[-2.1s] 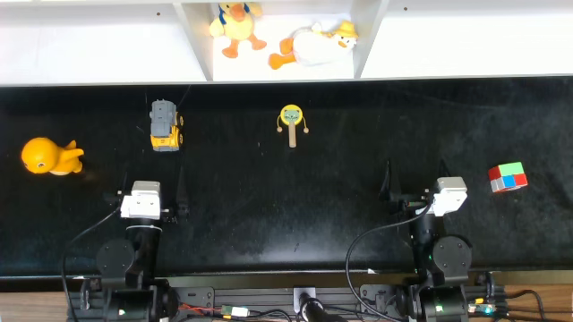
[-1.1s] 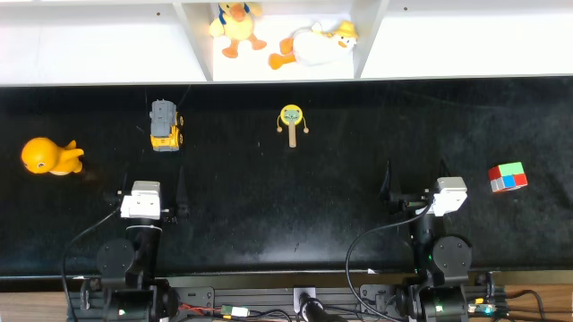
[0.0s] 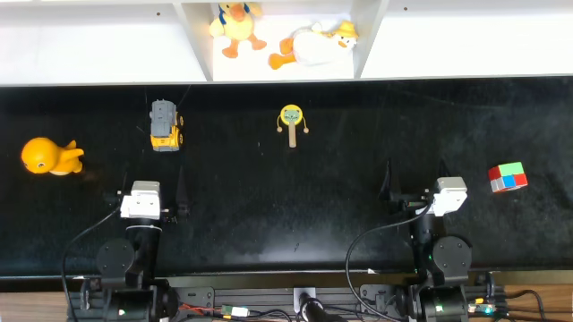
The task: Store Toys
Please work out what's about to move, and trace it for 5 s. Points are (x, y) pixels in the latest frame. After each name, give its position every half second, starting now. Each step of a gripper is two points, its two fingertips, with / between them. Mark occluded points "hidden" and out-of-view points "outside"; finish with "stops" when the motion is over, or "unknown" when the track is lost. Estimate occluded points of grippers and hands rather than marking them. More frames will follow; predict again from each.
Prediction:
yellow toy dinosaur: (50, 157) (50, 157) (50, 157) (50, 157) (50, 157) (50, 157) (48, 142) (41, 106) (39, 78) (51, 74) (44, 61)
robot's left gripper: (129, 163)/(179, 167) (125, 176)/(174, 180) (63, 173)/(111, 165) outside/(54, 170) outside/(46, 165) (14, 162)/(62, 155) (28, 160)/(50, 158) (16, 138)/(22, 137) (31, 86)/(37, 85) (51, 96)/(58, 94) (30, 68)/(37, 67)

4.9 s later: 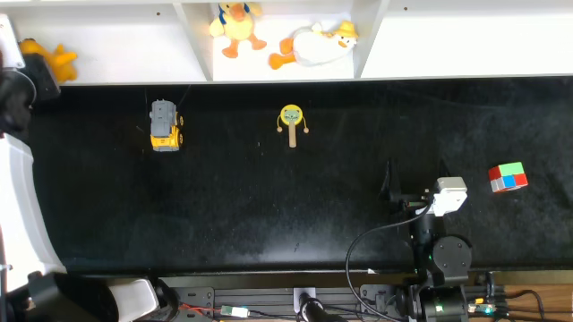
robot's left gripper: (28, 67)/(35, 65) (31, 65)/(38, 63) (34, 61)/(41, 59) (34, 59)/(44, 57) (35, 53)/(45, 50) (32, 51)/(46, 47) (20, 54)/(59, 43) (16, 53)/(63, 40) (32, 78)/(79, 65) (70, 154)/(117, 138) (144, 149)/(185, 145)

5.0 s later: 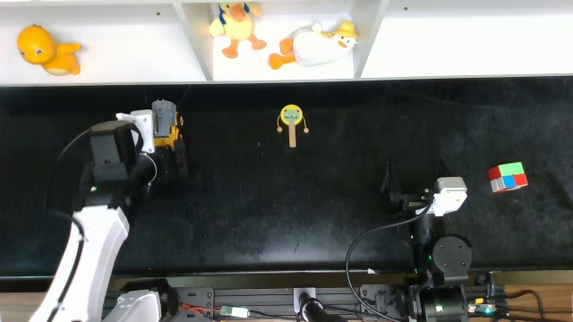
grey and yellow toy truck: (166, 126) (166, 126) (166, 126) (165, 127) (160, 133) (151, 130) (149, 92) (152, 50) stops
robot's left gripper: (144, 149)/(185, 145) (143, 139)/(184, 136) (140, 134)/(177, 132) (146, 131)/(173, 130) (147, 135)/(166, 135) (133, 137)/(155, 136) (136, 94)/(157, 92) (137, 55)/(157, 53) (128, 72)/(171, 66) (111, 142)/(160, 138) (131, 160)/(180, 161)

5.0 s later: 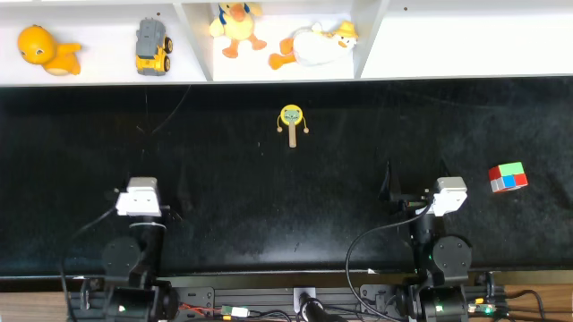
robot's right gripper: (392, 161)/(441, 159) (392, 161)/(441, 159) (392, 161)/(441, 159) (371, 169)/(420, 169) (311, 151)/(358, 152) (276, 146)/(317, 145) (273, 140)/(314, 139) (276, 145)/(314, 142) (290, 141)/(298, 140) (305, 153)/(310, 153) (393, 167)/(398, 168)

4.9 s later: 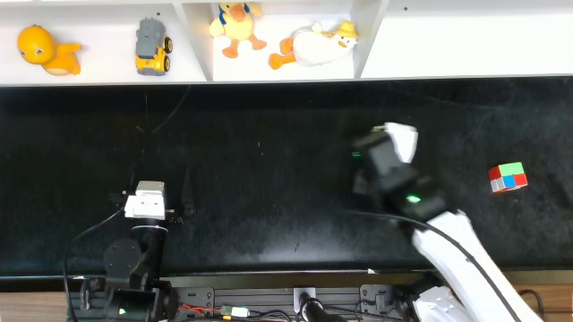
yellow rattle drum: hidden (423, 109) (403, 46) (390, 40) stops
robot's right gripper: (377, 169)/(382, 170) (421, 134)/(426, 134) (405, 66)/(410, 65) (390, 60)/(400, 58) (383, 81)/(427, 73) (402, 145)/(452, 137) (413, 141)/(463, 134) (494, 184)/(547, 182) (498, 190)/(546, 188) (494, 182)/(540, 179) (486, 178)/(528, 178)

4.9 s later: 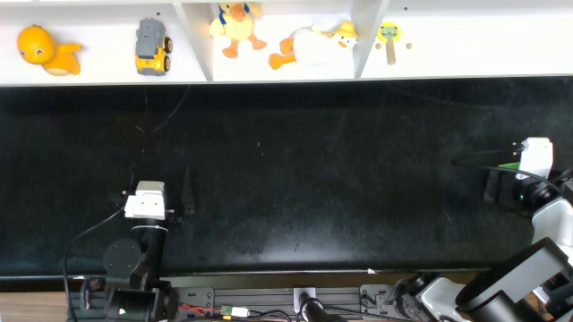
multicoloured puzzle cube: (508, 177) (503, 175) (499, 173) (493, 107) (488, 54) (484, 47) stops
robot's right gripper: (487, 177)/(531, 176) (492, 180)/(521, 180) (490, 174)/(512, 173) (494, 96)/(519, 92) (481, 57)/(505, 52) (475, 53)/(498, 49) (466, 55)/(512, 46) (456, 93)/(505, 89) (378, 121)/(426, 115) (391, 151)/(438, 152) (398, 159)/(446, 161)

